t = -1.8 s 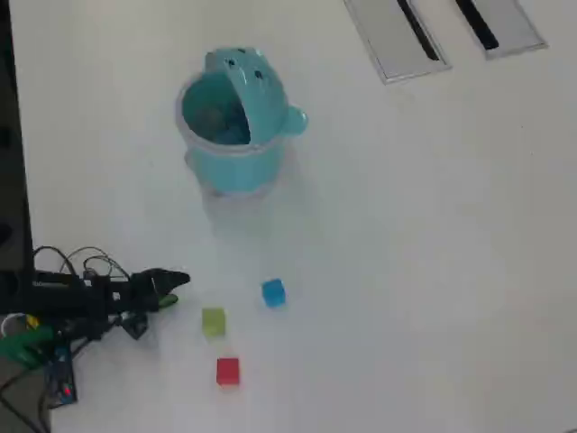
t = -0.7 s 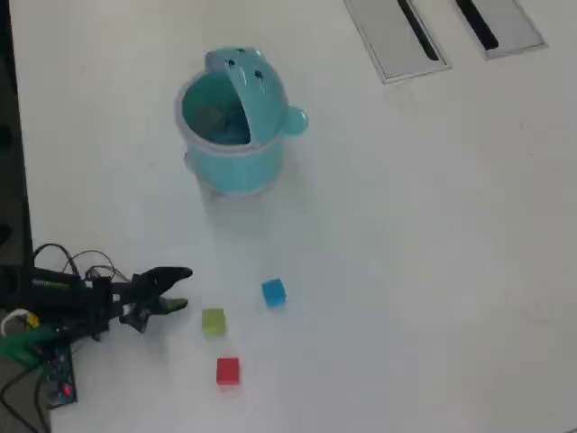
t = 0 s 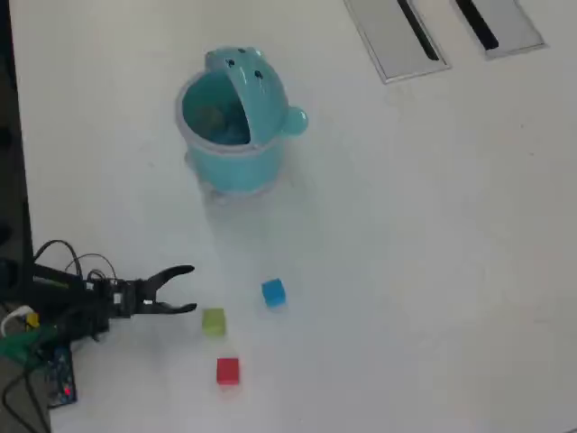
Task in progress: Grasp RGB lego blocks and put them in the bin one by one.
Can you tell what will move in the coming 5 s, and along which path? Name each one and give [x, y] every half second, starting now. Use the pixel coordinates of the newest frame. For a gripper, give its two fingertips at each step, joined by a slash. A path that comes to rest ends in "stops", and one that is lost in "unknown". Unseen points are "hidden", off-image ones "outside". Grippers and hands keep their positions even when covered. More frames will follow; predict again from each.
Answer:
red block: [228, 371] [228, 371] [228, 371] [228, 371] [228, 371] [228, 371] [228, 371] [228, 371] [228, 371] [229, 368] [245, 373]
gripper: [196, 271]/[196, 296] [200, 301]/[192, 326] [202, 323]/[189, 347] [201, 331]/[187, 355] [219, 339]/[206, 364] [237, 361]/[223, 384] [243, 349]/[232, 372] [231, 358]/[222, 378] [230, 353]/[223, 373] [229, 359]/[224, 375] [244, 365]/[240, 381]

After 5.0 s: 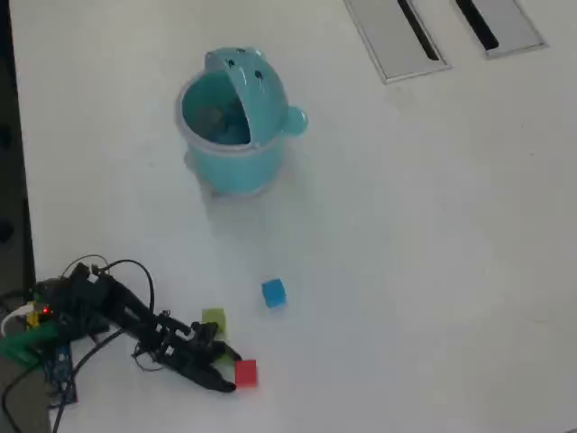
red block: [245, 373] [250, 381] [252, 384] [254, 387] [255, 387] [255, 363] [251, 330] [238, 297] [223, 262] [211, 228] [199, 189]
gripper: [244, 365]/[240, 381] [244, 378]/[243, 381] [258, 364]/[252, 384] [263, 376]/[258, 396] [268, 389]/[264, 402] [269, 353]/[265, 368] [269, 322]/[266, 337] [256, 291]/[254, 307] [233, 245]/[235, 260] [218, 216]/[223, 230] [204, 169]/[213, 181]

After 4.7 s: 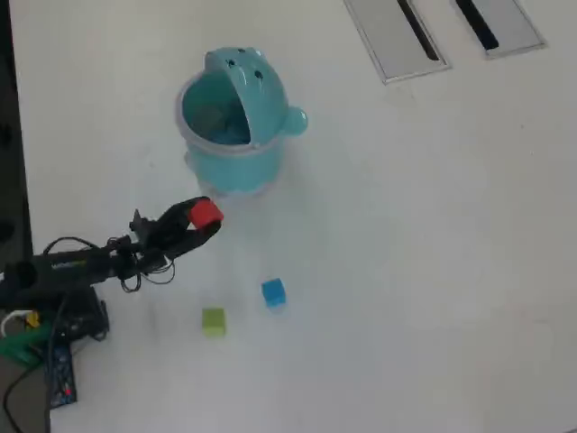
red block: [206, 215] [195, 173] [185, 130] hidden hidden hidden hidden hidden hidden hidden hidden
gripper: [212, 201]/[218, 214] [195, 146]/[206, 157] [184, 113]/[196, 121] [185, 82]/[198, 88] [204, 83]/[218, 90] [205, 97]/[222, 105] [216, 160]/[229, 173] [217, 217]/[227, 233] [214, 254]/[220, 273] [215, 282]/[220, 300] [213, 301]/[217, 321]

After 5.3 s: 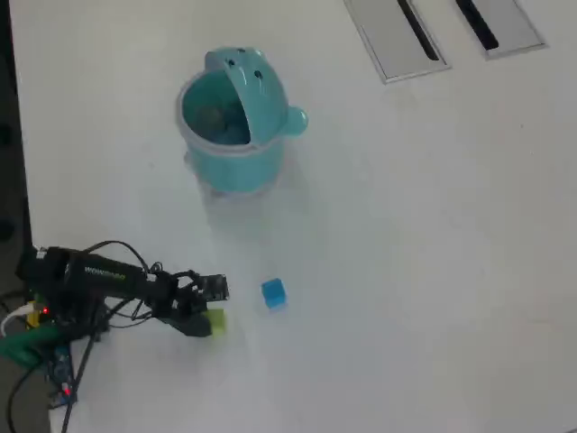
green block: [214, 321] [214, 321] [214, 321] [215, 319] [219, 287] [211, 211] [192, 139] [200, 121] hidden hidden hidden
gripper: [210, 304]/[213, 324] [207, 305]/[211, 325] [211, 305]/[215, 324] [217, 310]/[220, 323] [224, 290]/[228, 302] [216, 197]/[223, 210] [186, 129]/[197, 140] [194, 101]/[206, 111] [202, 108]/[214, 116] [202, 110]/[217, 120] [189, 157]/[203, 169]

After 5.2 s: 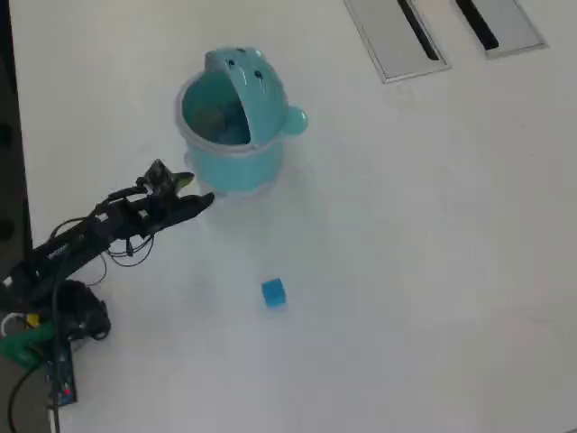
blue block: [273, 292] [273, 292] [273, 292] [273, 292] [273, 292] [273, 292] [277, 291] [262, 259] [234, 207] [202, 164] [184, 122]
gripper: [197, 172]/[209, 184] [221, 220]/[229, 236] [248, 236]/[256, 255] [262, 268]/[268, 288] [265, 276]/[271, 296] [272, 281]/[277, 299] [281, 287]/[284, 300] [280, 243]/[284, 256] [239, 196]/[246, 207] [200, 153]/[210, 163] [180, 113]/[193, 120]

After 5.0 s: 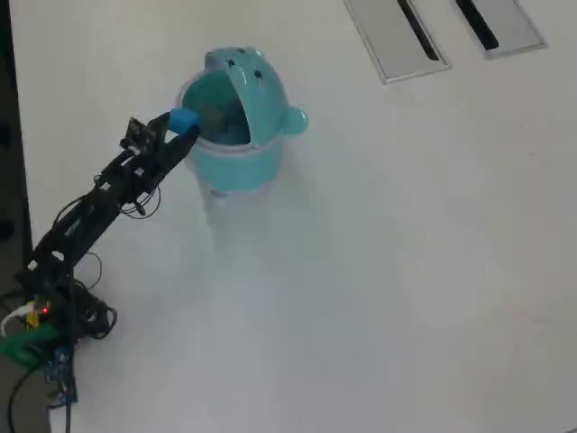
blue block: [184, 122] [200, 106] hidden hidden hidden hidden hidden hidden hidden hidden hidden
gripper: [180, 113]/[193, 120] [199, 94]/[211, 101] [214, 90]/[230, 97] [199, 100]/[215, 109] [186, 113]/[203, 126] [193, 139]/[208, 159] [203, 169]/[214, 190] [205, 199]/[211, 217] [208, 232]/[211, 248] [202, 247]/[203, 261] [194, 255]/[194, 269]

